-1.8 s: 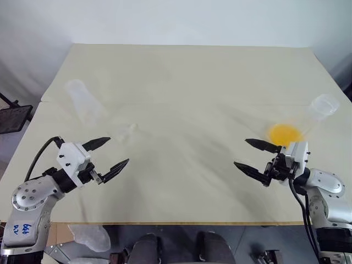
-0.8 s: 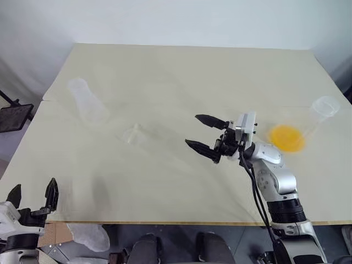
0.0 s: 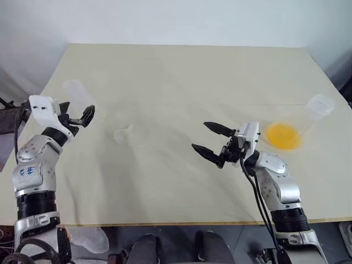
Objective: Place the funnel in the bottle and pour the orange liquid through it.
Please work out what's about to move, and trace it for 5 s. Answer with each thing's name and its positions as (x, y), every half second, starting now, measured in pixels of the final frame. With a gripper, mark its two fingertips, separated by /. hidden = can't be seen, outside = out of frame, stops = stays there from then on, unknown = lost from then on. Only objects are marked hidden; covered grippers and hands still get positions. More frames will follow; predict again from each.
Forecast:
translucent conical flask: (84, 104) (84, 104) (83, 103) (140, 84) (176, 118) (190, 131) stops
small clear funnel: (123, 134) (123, 134) (123, 134) (130, 133) stops
large clear plastic bottle: (299, 123) (300, 123) (300, 123) (310, 128) (307, 127) stops
left gripper: (69, 102)/(93, 105) (64, 90)/(92, 90) (64, 92)/(89, 87) (134, 64)/(156, 76) (179, 97)/(192, 116) (186, 106)/(194, 130) (131, 101)/(147, 124) (82, 130)/(106, 145) (92, 152)/(116, 161) (132, 136)/(151, 142) (128, 130)/(142, 131)
right gripper: (203, 123)/(191, 145) (203, 123)/(191, 144) (204, 121)/(190, 141) (232, 125)/(216, 146) (249, 133)/(230, 152) (251, 133)/(231, 152) (231, 131)/(216, 153) (213, 132)/(204, 158) (210, 135)/(202, 162) (215, 136)/(206, 162) (216, 137)/(205, 162)

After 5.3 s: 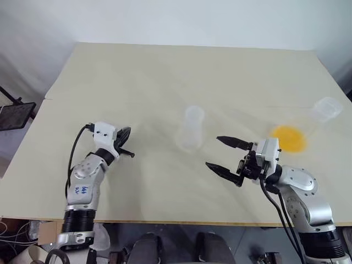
small clear funnel: (127, 133) (144, 120) (171, 106) (190, 99) (197, 105) (196, 107) (194, 107) (192, 107) stops
large clear plastic bottle: (305, 125) (304, 125) (306, 126) (306, 126) (306, 126) (306, 126) (304, 124) (302, 122) (299, 120) (298, 118) (293, 116)
left gripper: (127, 128)/(130, 128) (145, 118)/(147, 119) (171, 106)/(172, 109) (189, 99)/(188, 105) (186, 100)/(184, 121) (153, 105)/(160, 129) (153, 110)/(161, 134) (152, 114)/(162, 139) (152, 117)/(163, 141) stops
right gripper: (216, 137)/(205, 162) (231, 140)/(217, 162) (250, 143)/(230, 160) (260, 144)/(237, 159) (265, 141)/(241, 155) (303, 136)/(272, 144) (312, 127)/(281, 130) (321, 118)/(289, 116) (326, 111)/(293, 105) (325, 109)/(295, 102) (322, 105)/(296, 99)

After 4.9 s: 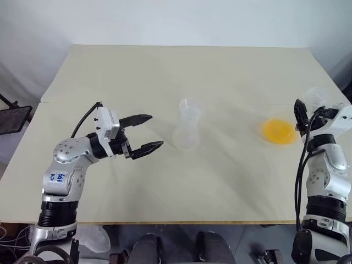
large clear plastic bottle: (294, 117) (289, 114) (248, 88) (228, 82) (233, 68) (228, 68) (228, 64) (232, 60) stops
left gripper: (152, 117)/(164, 142) (152, 117)/(163, 141) (150, 113)/(164, 137) (153, 116)/(168, 139) (153, 117)/(169, 139) (155, 117)/(171, 139) stops
right gripper: (323, 106)/(298, 99) (317, 103)/(290, 98) (265, 65)/(238, 80) (207, 97)/(217, 69) (206, 91)/(212, 66) (202, 96)/(202, 74) stops

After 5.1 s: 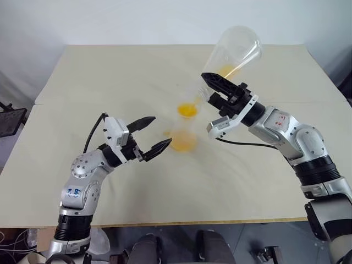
small clear funnel: (187, 107) (187, 107) (187, 107) (187, 107) (187, 107) (188, 107) (188, 107) (189, 107) (190, 107) (191, 107) (195, 108)
large clear plastic bottle: (230, 62) (230, 62) (231, 61) (231, 61) (242, 67) (255, 76) (268, 84) (283, 102) (285, 117) (288, 132) (291, 134)
left gripper: (156, 118)/(172, 139) (157, 118)/(173, 139) (157, 119)/(174, 140) (159, 119)/(177, 141) (159, 119)/(175, 141) (158, 119)/(174, 141) (157, 119)/(173, 141) (157, 118)/(173, 140) (157, 116)/(172, 139) (157, 114)/(172, 137) (143, 127)/(157, 150)
right gripper: (204, 96)/(201, 74) (204, 96)/(201, 74) (205, 96)/(202, 74) (205, 96)/(201, 75) (228, 86)/(218, 74) (257, 73)/(239, 73) (286, 59)/(260, 71) (309, 77)/(282, 83) (319, 88)/(289, 94) (328, 99)/(296, 106) (282, 120)/(263, 139)

